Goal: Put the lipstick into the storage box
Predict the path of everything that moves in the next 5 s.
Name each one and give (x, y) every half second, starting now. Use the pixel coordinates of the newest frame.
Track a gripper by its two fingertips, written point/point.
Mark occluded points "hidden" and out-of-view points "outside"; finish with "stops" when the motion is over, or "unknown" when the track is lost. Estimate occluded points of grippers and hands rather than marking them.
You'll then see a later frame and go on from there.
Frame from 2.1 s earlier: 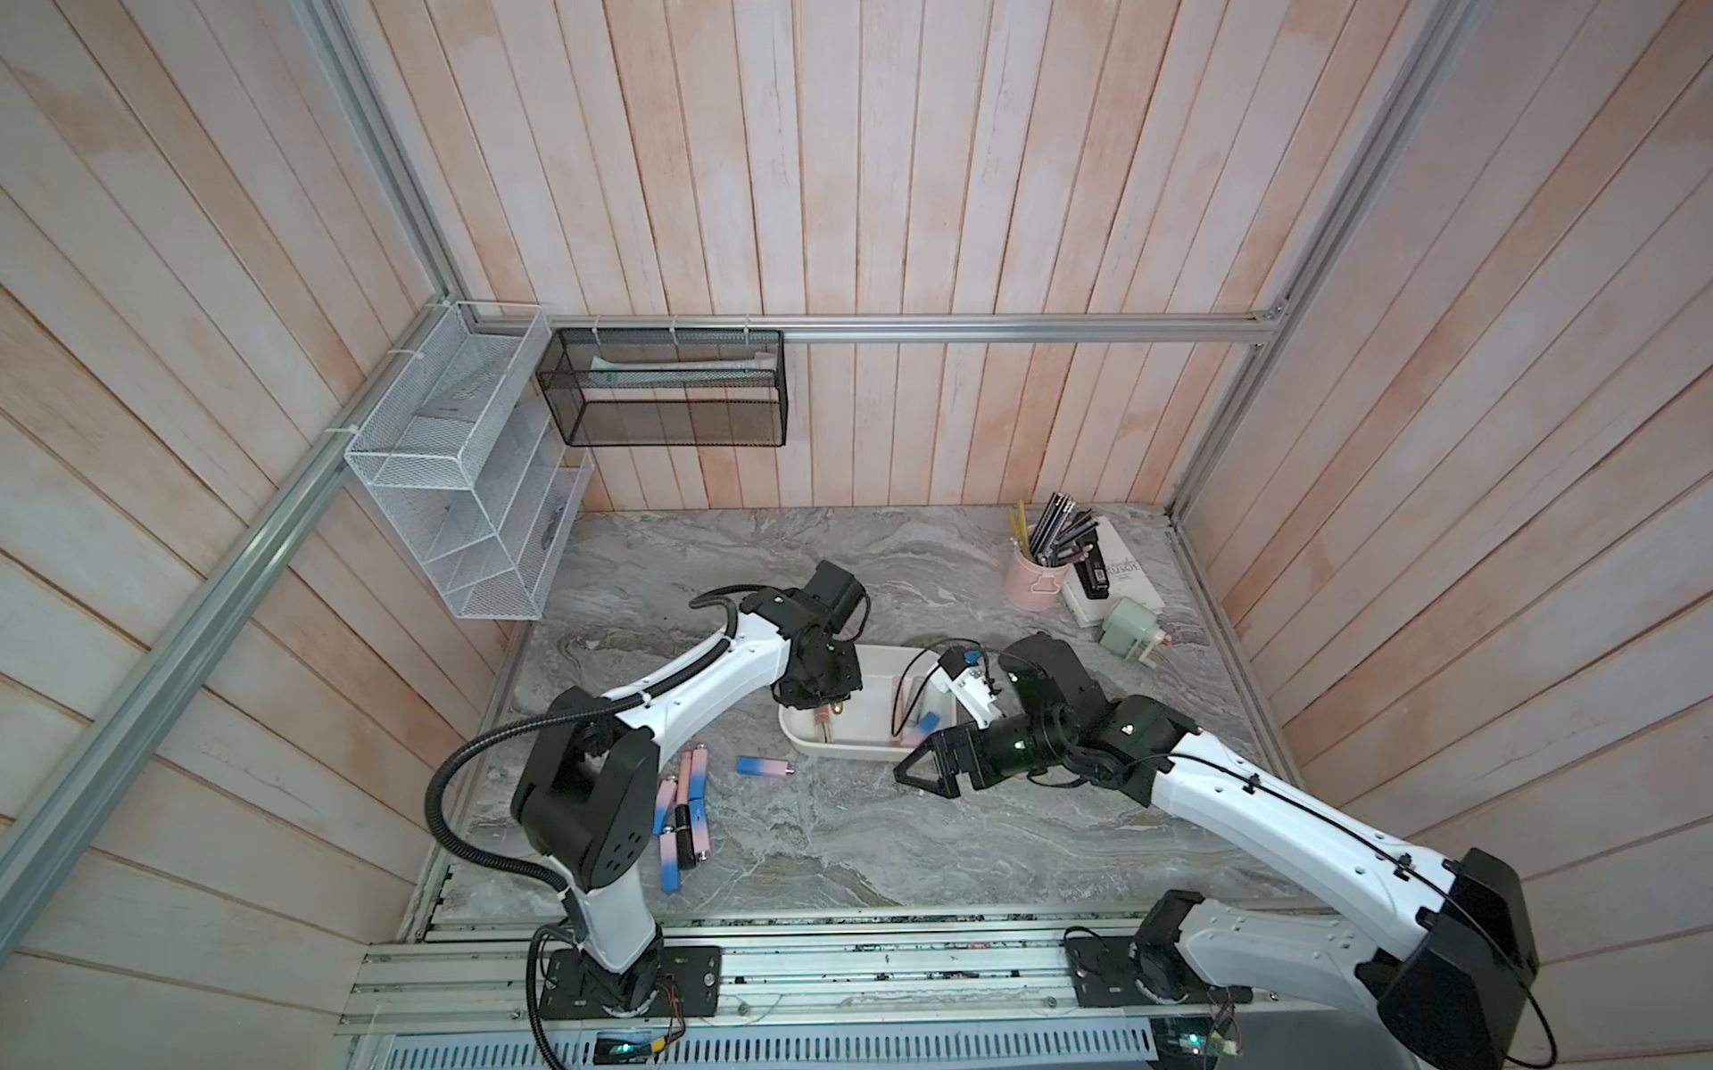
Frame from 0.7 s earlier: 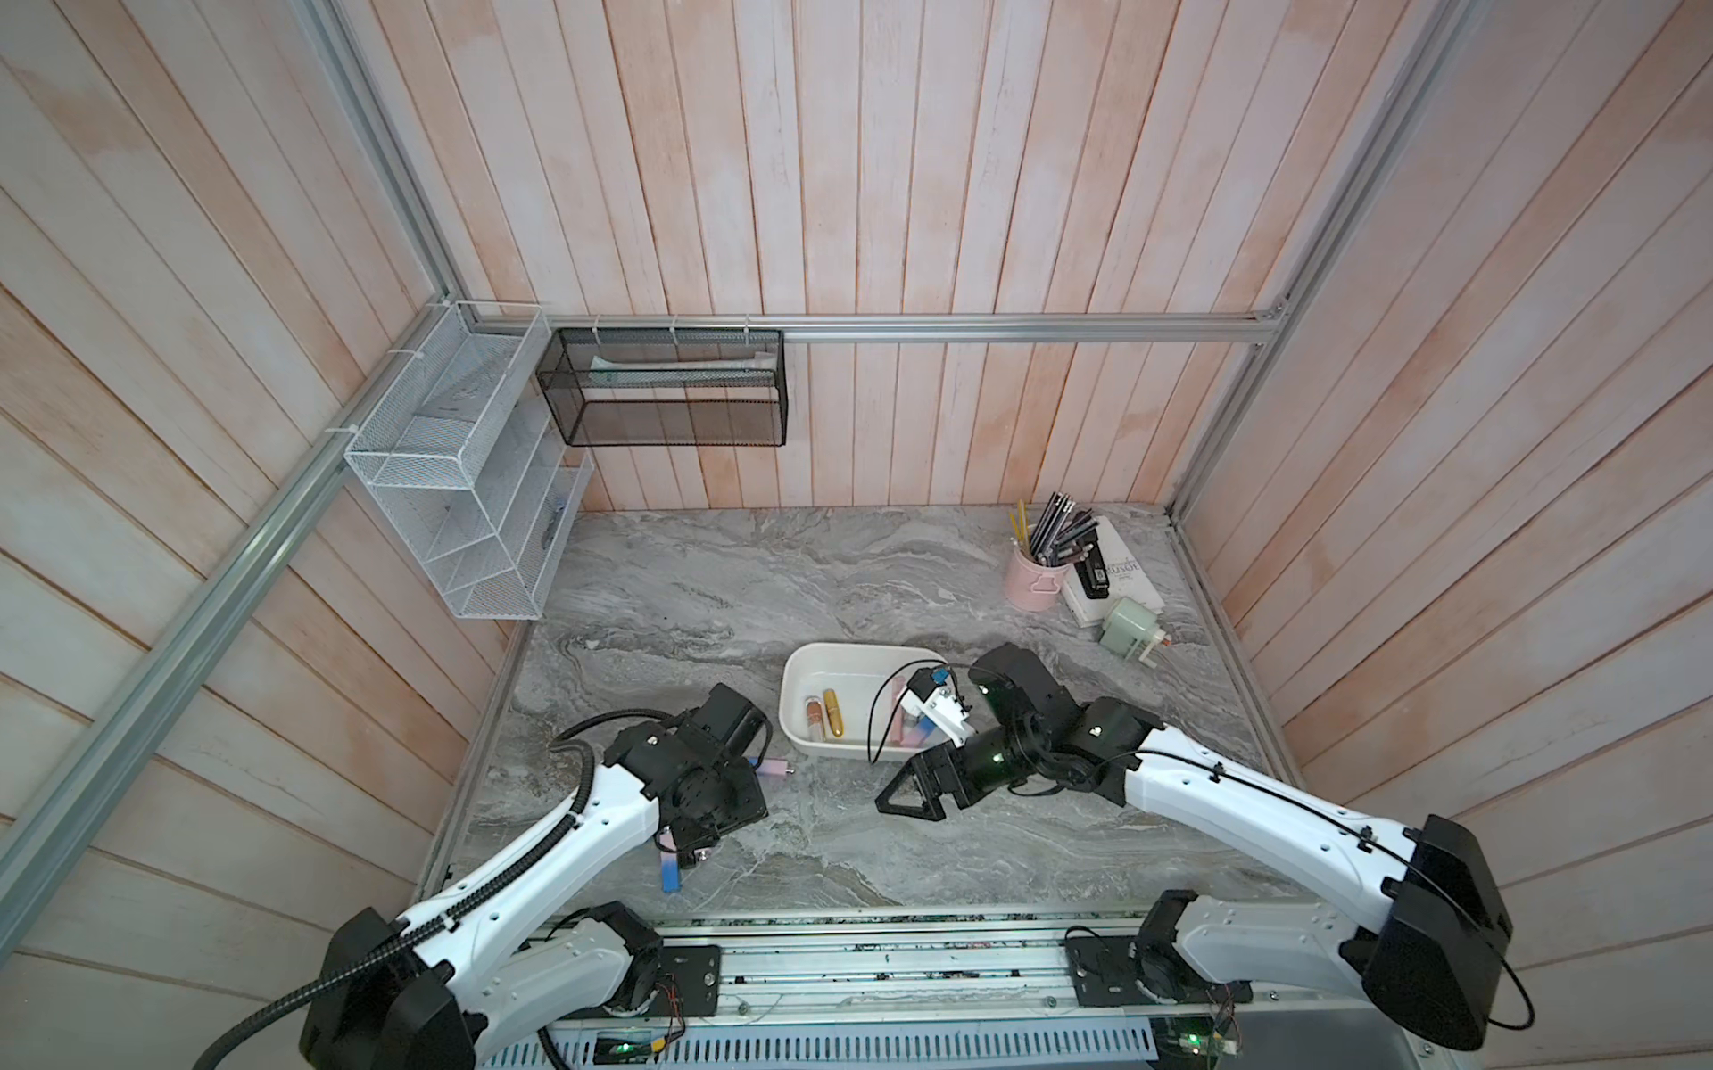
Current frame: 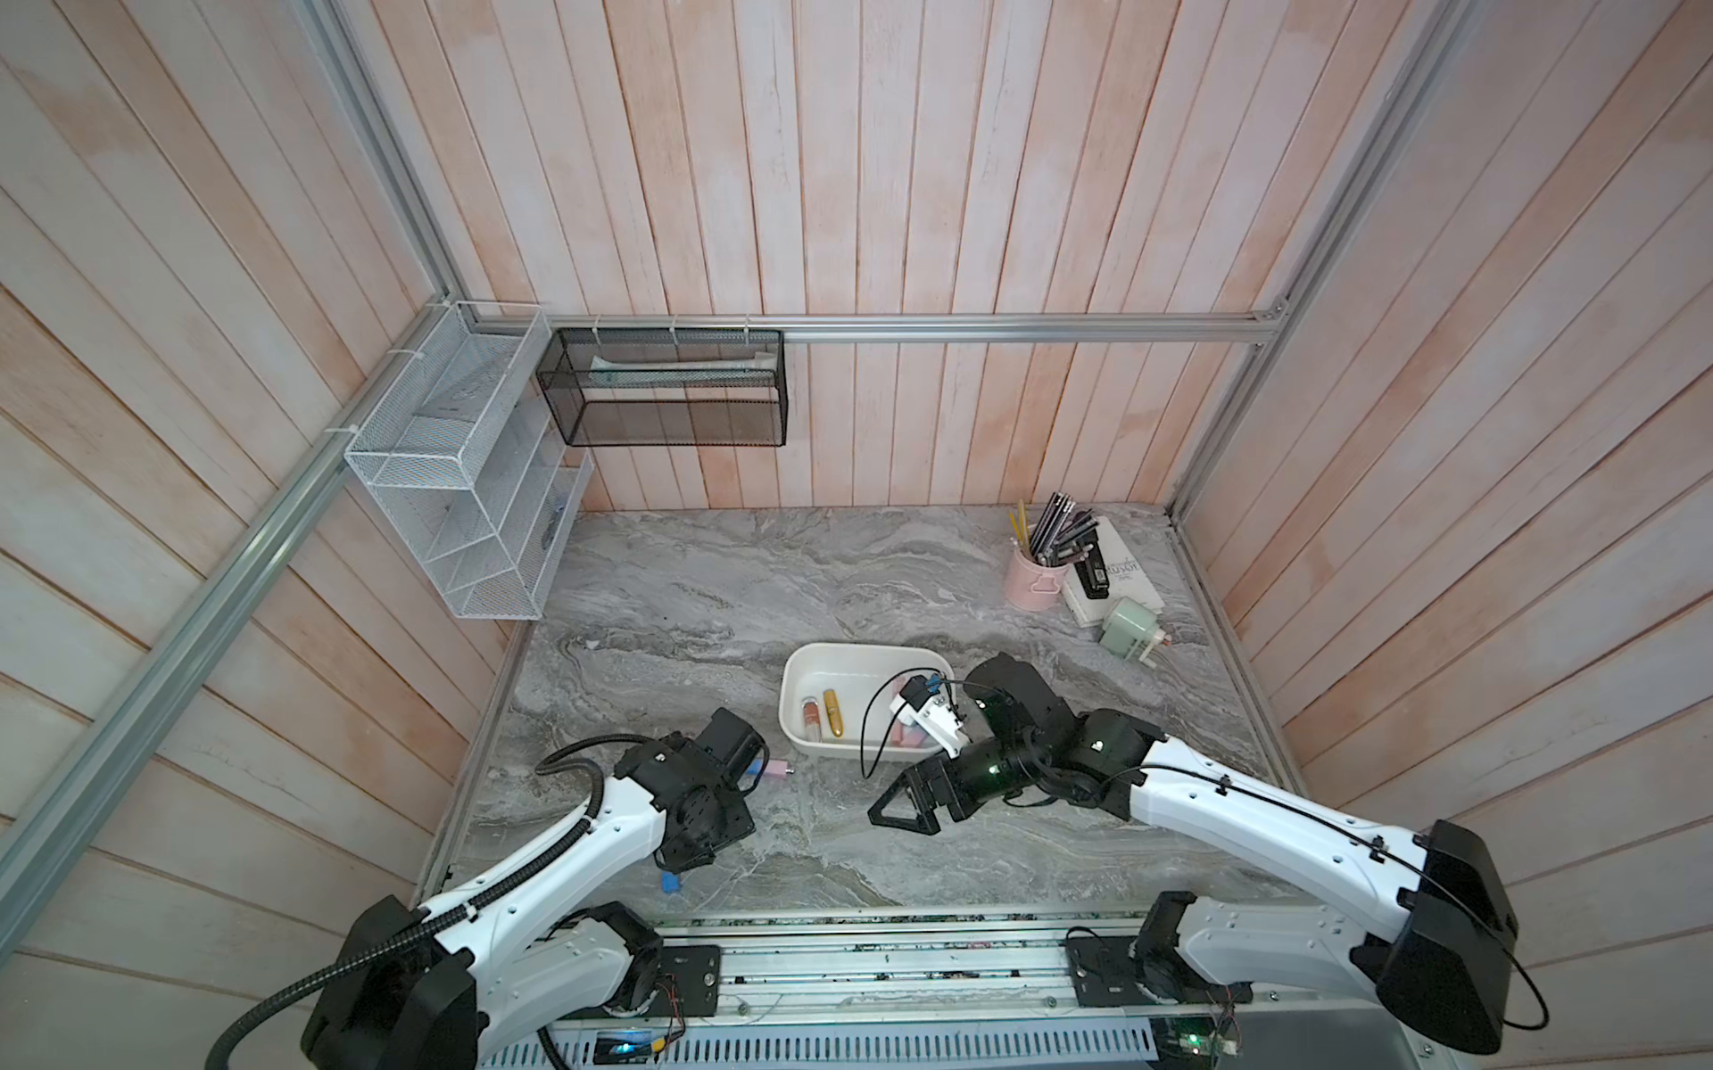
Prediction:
pink and blue lipstick: hidden hidden (704, 829) (721, 821) (755, 786) (811, 722) (865, 702) stops
robot's left gripper: (694, 848)/(736, 826) (690, 842)/(732, 820) (696, 829)/(737, 810) (713, 831)/(737, 820) (735, 825)/(748, 819) (807, 718)/(819, 714) (854, 694)/(884, 687) (795, 719)/(841, 707) (719, 815)/(766, 793) (694, 833)/(741, 807) (677, 838)/(725, 810)
robot's right gripper: (871, 816)/(907, 794) (881, 805)/(917, 785) (898, 790)/(932, 773) (904, 786)/(937, 769) (903, 786)/(936, 771) (902, 786)/(936, 771) (912, 780)/(946, 766) (899, 797)/(935, 779) (828, 836)/(868, 805) (809, 829)/(852, 799) (830, 829)/(872, 801)

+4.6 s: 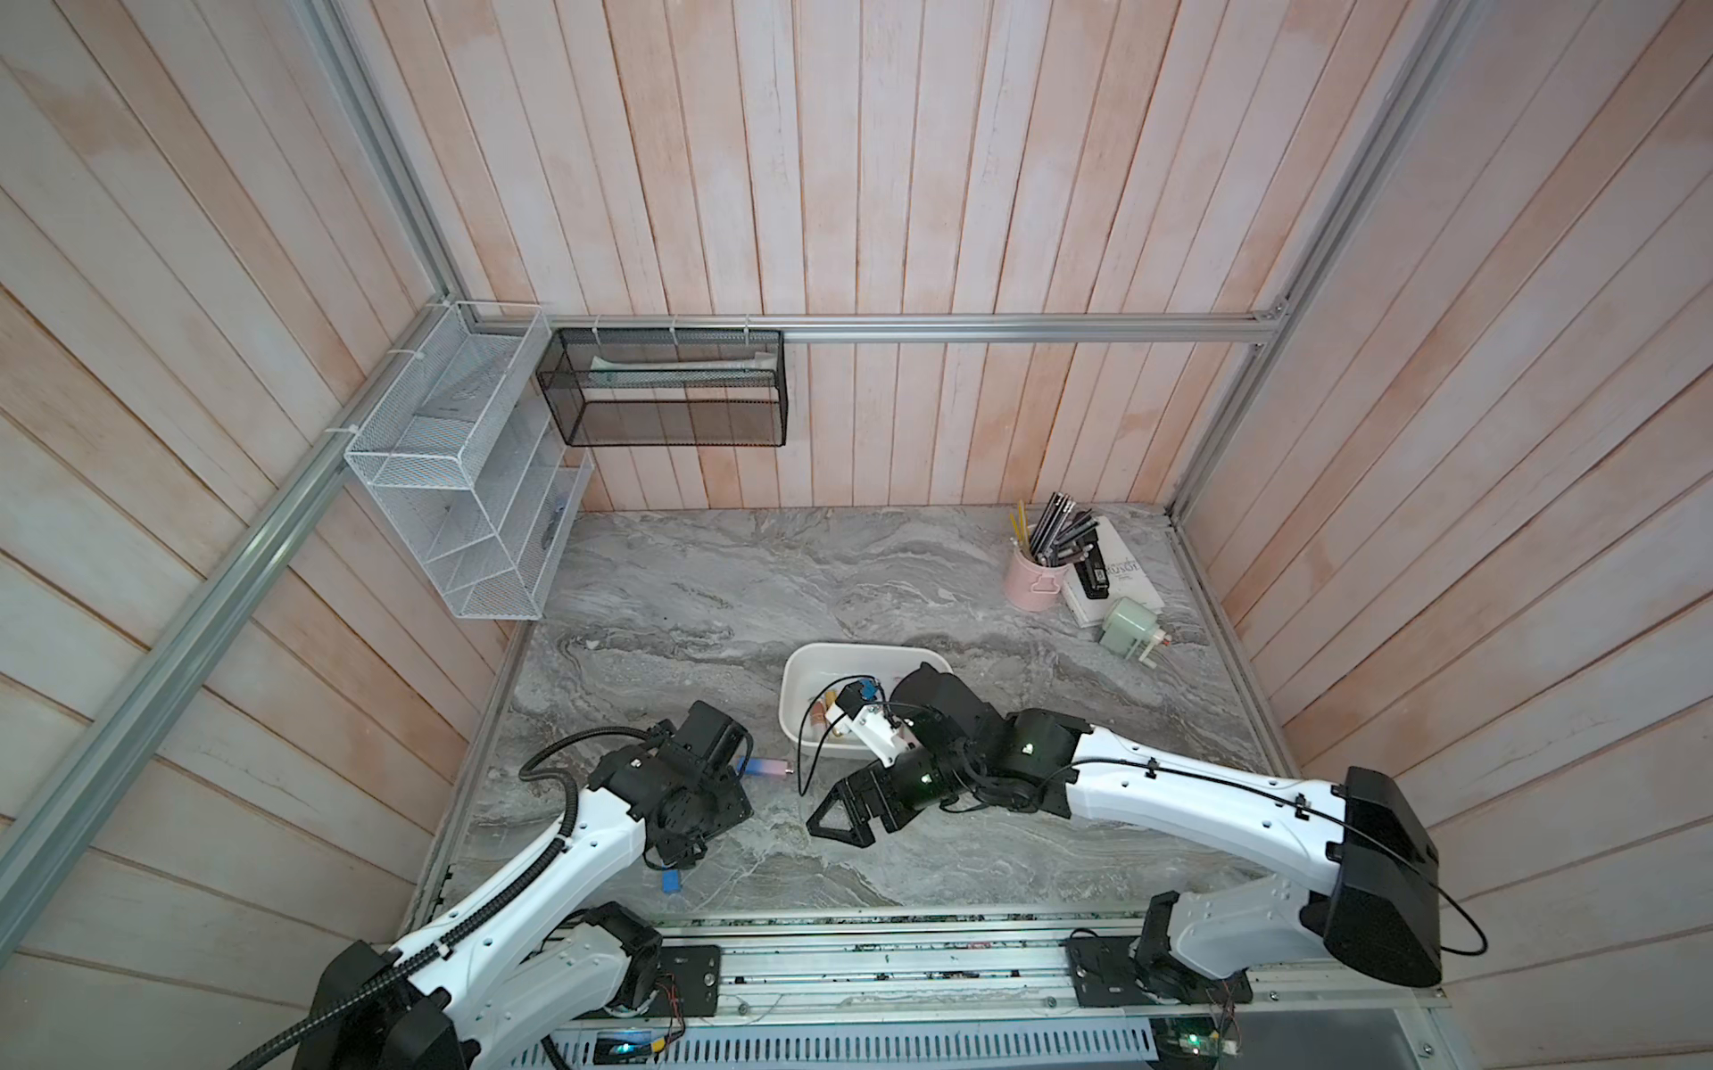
black lipstick: (685, 837) (685, 837) (686, 837) (693, 837) (707, 829) (762, 767) (823, 702) (849, 691) stops
robot's left gripper: (689, 834)/(736, 806) (677, 840)/(724, 813) (676, 846)/(722, 820) (684, 844)/(725, 821) (708, 837)/(720, 831) (756, 774)/(768, 769) (830, 687)/(842, 683) (849, 699)/(874, 694) (791, 691)/(825, 680) (687, 785)/(723, 765) (668, 771)/(694, 753)
robot's right gripper: (810, 828)/(854, 798) (840, 823)/(881, 797) (869, 801)/(907, 779) (878, 799)/(915, 778) (883, 796)/(920, 775) (886, 793)/(923, 774) (911, 778)/(949, 762) (930, 777)/(971, 765) (920, 774)/(962, 762) (912, 769)/(949, 751) (903, 761)/(941, 746)

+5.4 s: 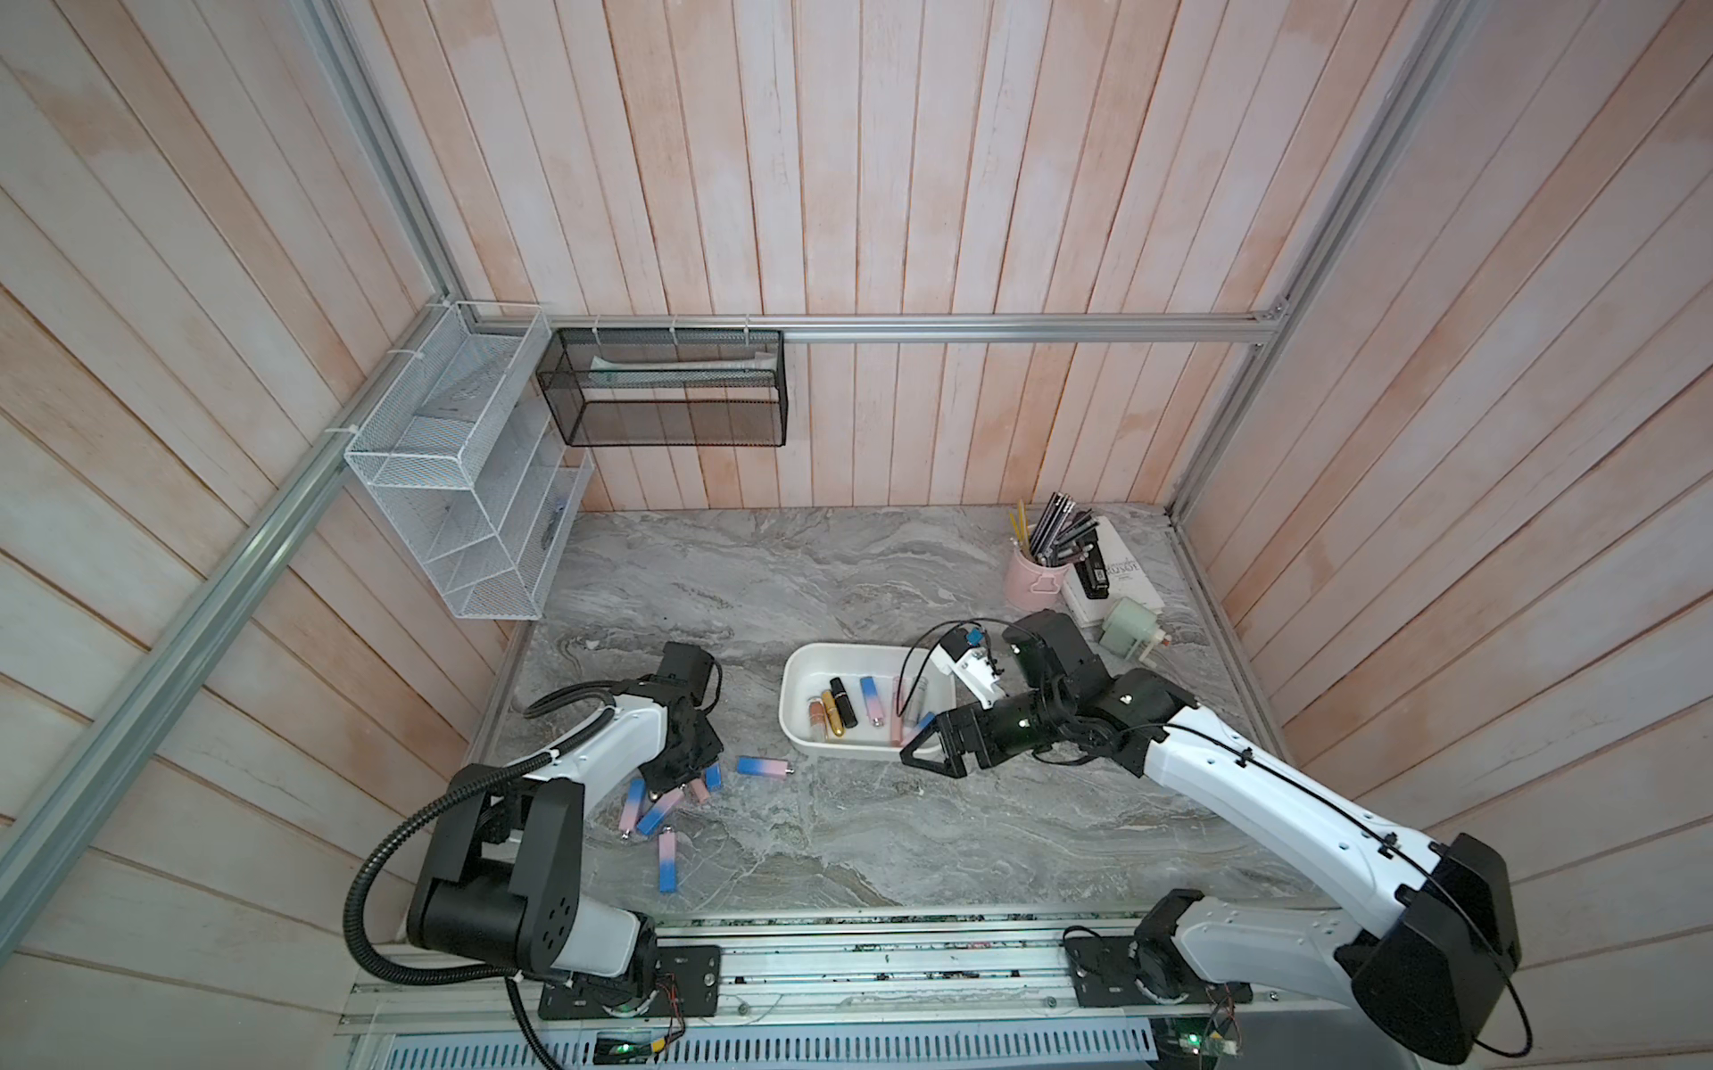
pink lipstick: (693, 778) (696, 776) (746, 716) (795, 673) (838, 691) (880, 710) stops
pink and blue lipstick: (709, 765) (715, 762) (718, 761) (720, 760) (720, 760) (720, 760) (720, 760) (720, 760) (722, 760) (725, 757) (733, 701)
robot's left gripper: (676, 775)/(699, 761) (688, 768)/(697, 762) (708, 716)/(718, 711) (811, 652)/(821, 648) (876, 684)/(896, 680) (797, 699)/(830, 690) (692, 770)/(728, 752) (710, 764)/(743, 748) (703, 770)/(733, 755) (717, 762)/(729, 755) (729, 698)/(741, 691)
robot's right gripper: (903, 757)/(942, 742) (911, 753)/(951, 739) (907, 762)/(942, 748) (908, 766)/(943, 752) (921, 769)/(957, 755) (920, 771)/(957, 759) (910, 769)/(945, 756) (918, 768)/(951, 753) (915, 775)/(950, 761) (881, 793)/(919, 776) (863, 781)/(902, 766)

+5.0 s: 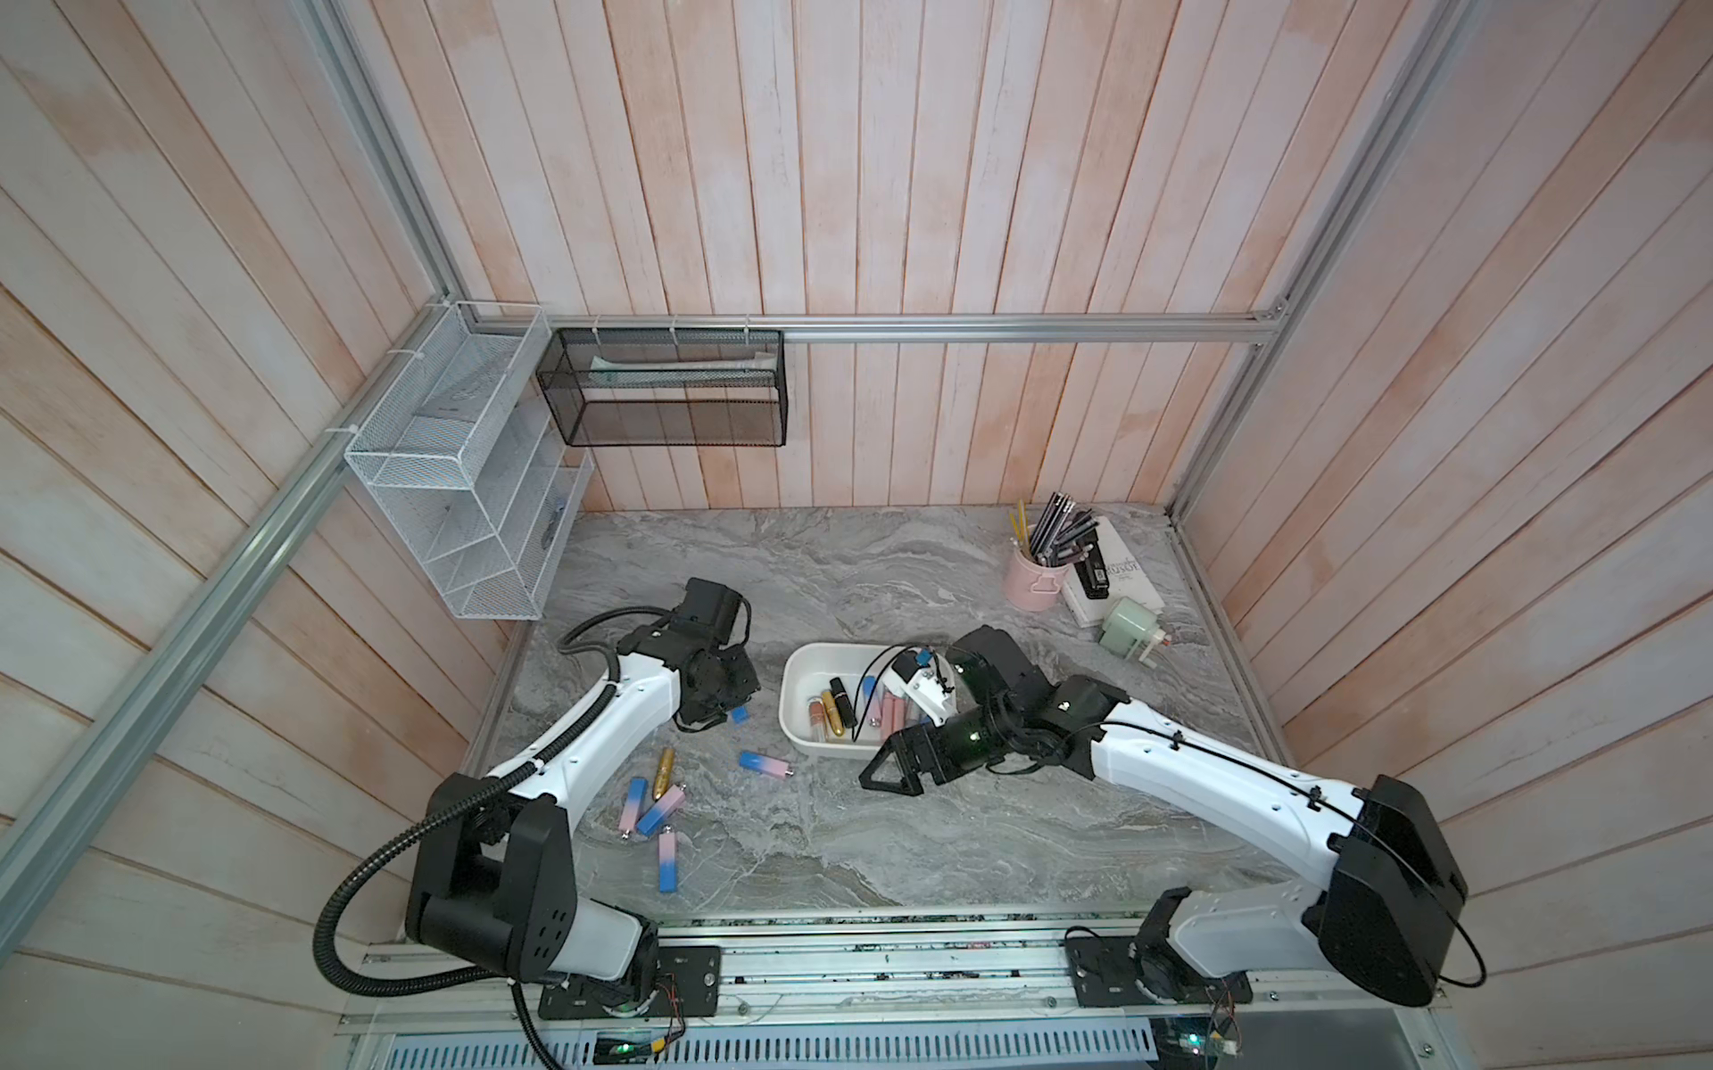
pink and blue lipstick: (733, 701) (824, 669) (882, 713) (897, 717) (897, 717) (897, 717) hidden hidden hidden (897, 717) (897, 717)
pink and blue lipstick: (766, 762) (766, 762) (766, 762) (766, 762) hidden (764, 762) (762, 763) (759, 750) (755, 712) (811, 683) (854, 709)
robot's left gripper: (729, 698)/(741, 691) (826, 667)/(838, 663) (857, 691)/(890, 683) (780, 720)/(818, 701) (749, 786)/(784, 755) (745, 774)/(777, 743) (755, 778)/(784, 749) (763, 766)/(772, 757) (760, 712)/(770, 703) (816, 687)/(827, 680) (820, 713)/(862, 691)
robot's right gripper: (863, 781)/(902, 766) (880, 766)/(919, 753) (901, 779)/(939, 767) (903, 783)/(940, 769) (893, 787)/(929, 767) (868, 767)/(905, 742) (850, 746)/(887, 720) (849, 746)/(886, 720) (849, 747)/(887, 722) (872, 766)/(909, 741) (869, 839)/(907, 806)

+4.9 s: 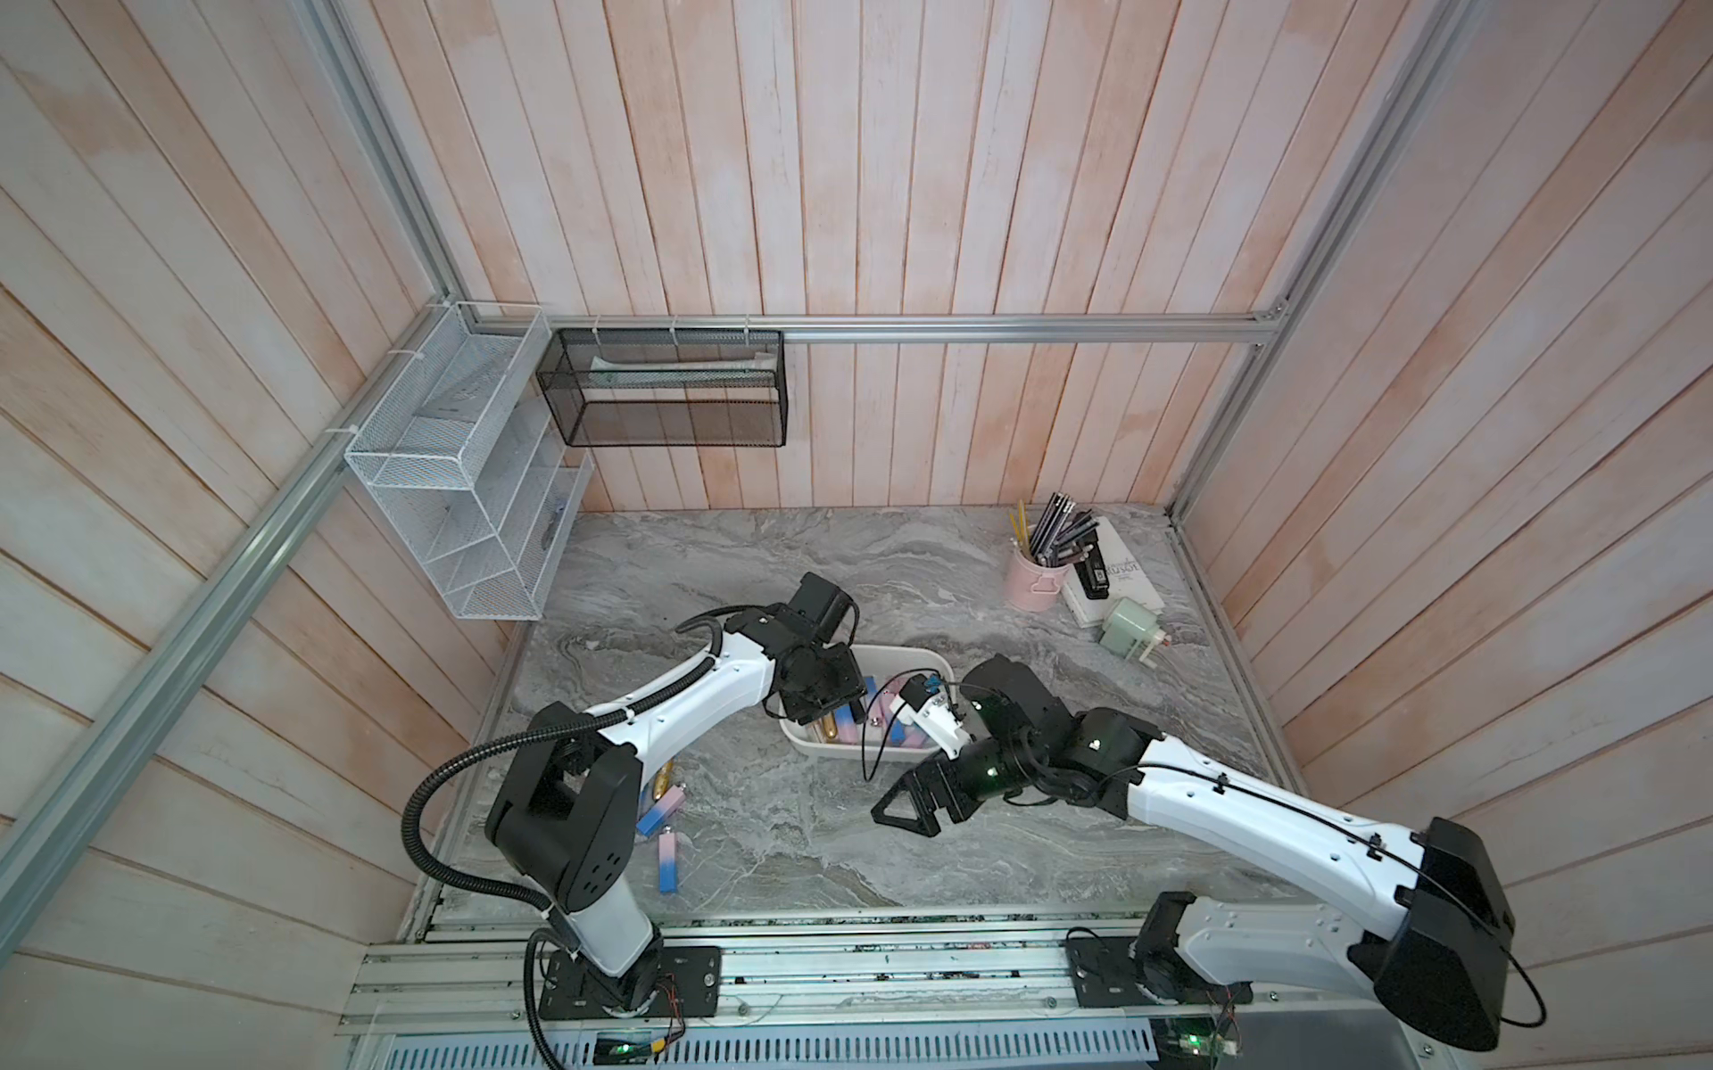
gold lipstick: (664, 770) hidden hidden hidden (664, 770) (700, 736) (738, 700) (776, 663) (841, 687) (856, 696) (836, 689)
robot's left gripper: (829, 707)/(862, 691) (732, 768)/(776, 740) (645, 808)/(688, 772) (641, 790)/(682, 763) (648, 778)/(682, 760) (662, 773)/(676, 766) (674, 749)/(685, 743) (767, 657)/(778, 652) (848, 684)/(869, 679) (764, 734)/(803, 721) (675, 852)/(716, 826)
robot's right gripper: (874, 815)/(912, 786) (855, 879)/(893, 840) (837, 894)/(876, 851) (836, 847)/(874, 813) (858, 819)/(895, 793) (866, 805)/(902, 781) (868, 798)/(904, 775) (870, 796)/(904, 773) (888, 796)/(922, 772) (896, 804)/(931, 781) (895, 812)/(927, 786)

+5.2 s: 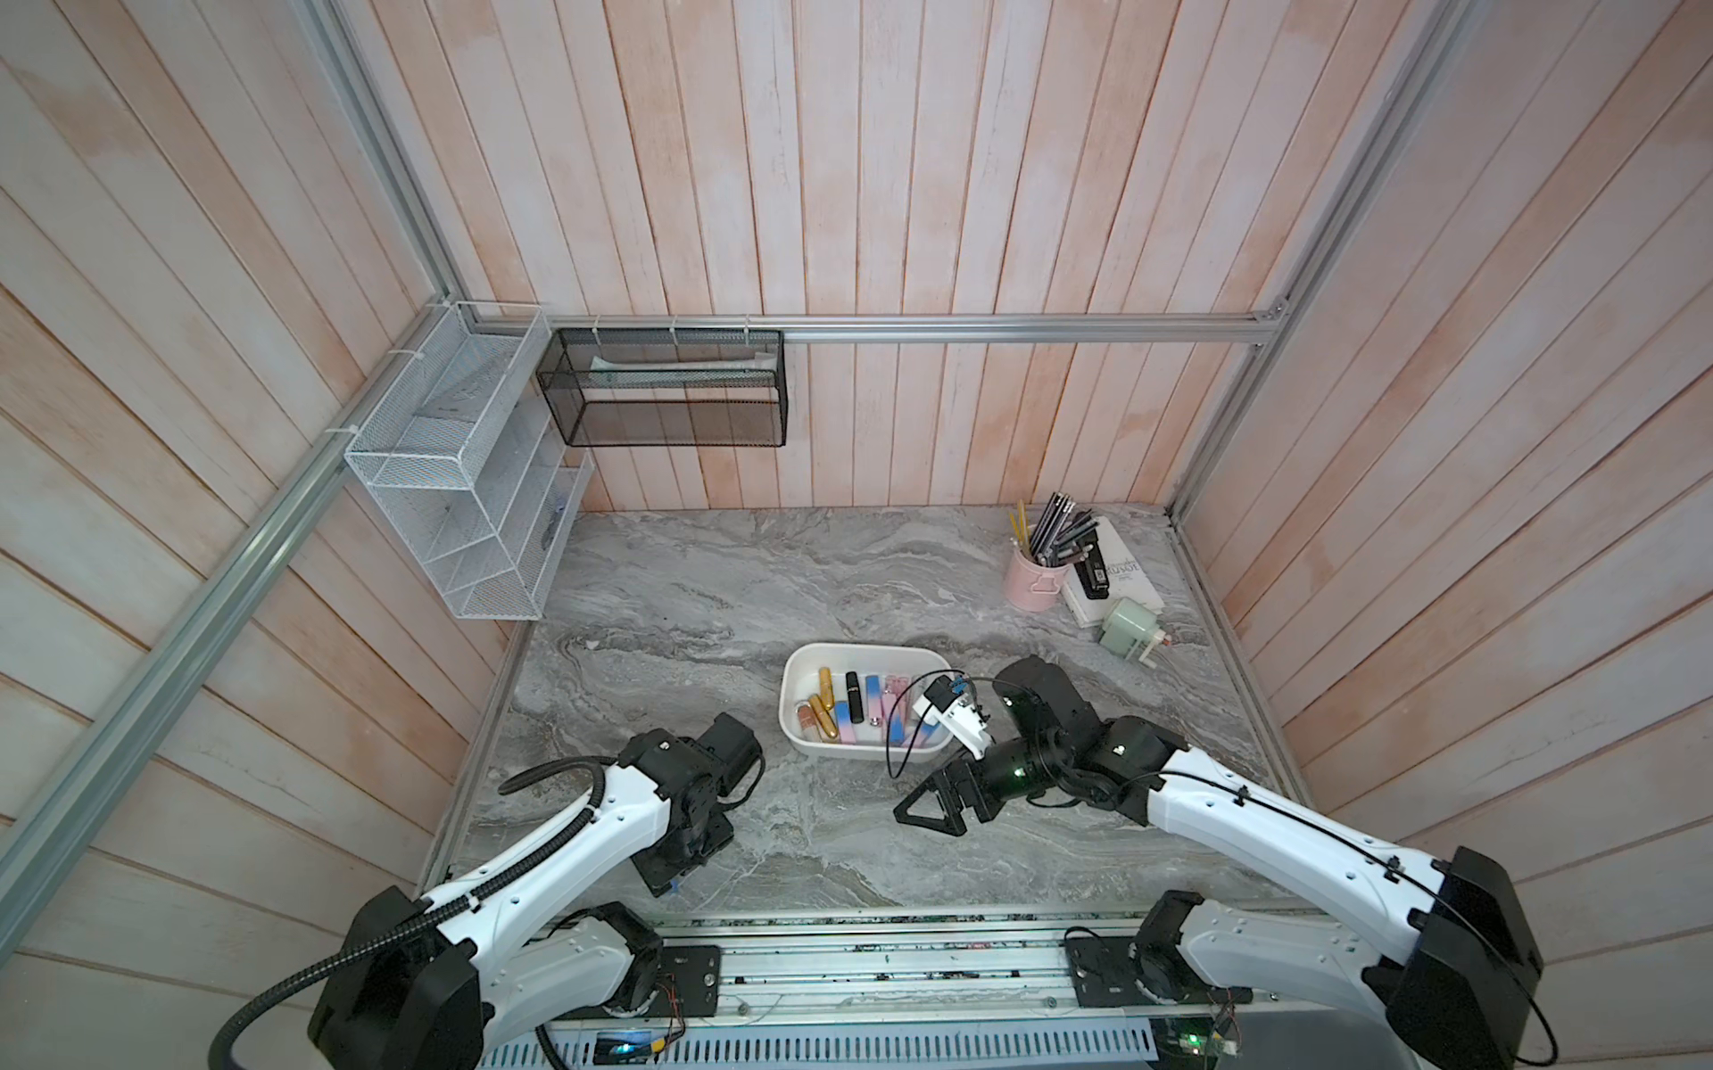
white storage box: (867, 701) (867, 701) (867, 701) (867, 701) (867, 701) (877, 696) (914, 674) (908, 671) stops
pink and blue lipstick: (870, 701) (870, 701) (870, 701) (870, 701) (870, 701) (878, 696) (910, 676) stops
black lipstick: (854, 698) (854, 698) (854, 698) (854, 698) (854, 698) (862, 692) (897, 665) stops
pink and blue lipstick: (846, 722) (846, 722) (846, 722) (846, 722) (846, 722) (852, 716) (877, 689) stops
gold lipstick: (827, 687) (822, 690) (822, 690) (822, 690) (822, 690) hidden (873, 645) hidden hidden hidden (873, 645)
pink and blue lipstick: hidden (667, 861) (667, 861) (680, 855) (723, 823) (787, 774) (826, 714) (833, 700) (847, 679) (860, 664) (862, 669)
gold lipstick: (824, 717) (819, 717) (819, 717) (819, 717) (819, 717) (819, 717) hidden hidden hidden hidden (854, 661)
short pink and gold lipstick: (806, 722) (806, 722) (806, 722) (806, 722) (806, 722) hidden hidden hidden hidden hidden (843, 661)
robot's left gripper: (661, 878)/(701, 847) (650, 876)/(694, 844) (651, 882)/(692, 852) (670, 864)/(693, 850) (708, 836)/(722, 829) (789, 775)/(802, 770) (825, 720)/(838, 717) (830, 675)/(843, 672) (865, 659)/(877, 657) (834, 665)/(864, 659) (701, 788)/(734, 766)
robot's right gripper: (897, 814)/(927, 787) (905, 821)/(932, 791) (916, 812)/(944, 785) (922, 806)/(951, 781) (925, 804)/(954, 778) (924, 802)/(955, 778) (902, 761)/(941, 743) (884, 726)/(926, 712) (902, 725)/(945, 711) (916, 732)/(958, 719) (908, 750)/(943, 735)

